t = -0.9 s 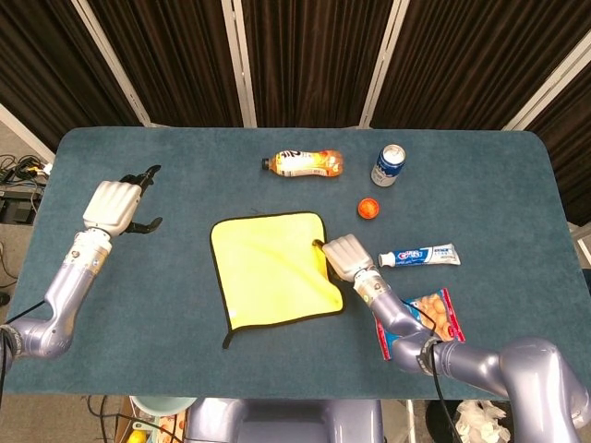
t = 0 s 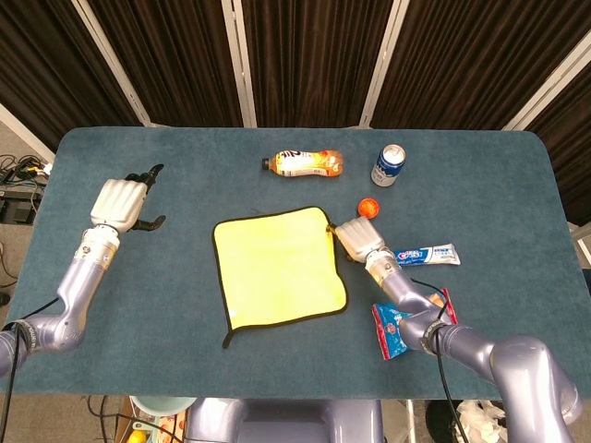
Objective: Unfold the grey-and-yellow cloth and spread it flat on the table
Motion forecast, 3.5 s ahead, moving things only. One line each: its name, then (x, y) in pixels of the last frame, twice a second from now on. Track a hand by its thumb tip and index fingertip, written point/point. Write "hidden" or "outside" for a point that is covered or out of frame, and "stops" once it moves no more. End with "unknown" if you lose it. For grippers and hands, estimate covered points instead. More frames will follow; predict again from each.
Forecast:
left robot hand: (164, 217)/(163, 165) (171, 216)/(169, 164) (197, 240)/(207, 191) (229, 256)/(251, 210) (226, 268)/(250, 227) (222, 269)/(243, 230) (215, 263)/(235, 221) (206, 248)/(222, 208)
right robot hand: (349, 258)/(328, 227) (348, 249)/(327, 214) (340, 258)/(312, 211) (401, 247)/(401, 186) (446, 256)/(456, 192) (451, 253)/(460, 190) stops

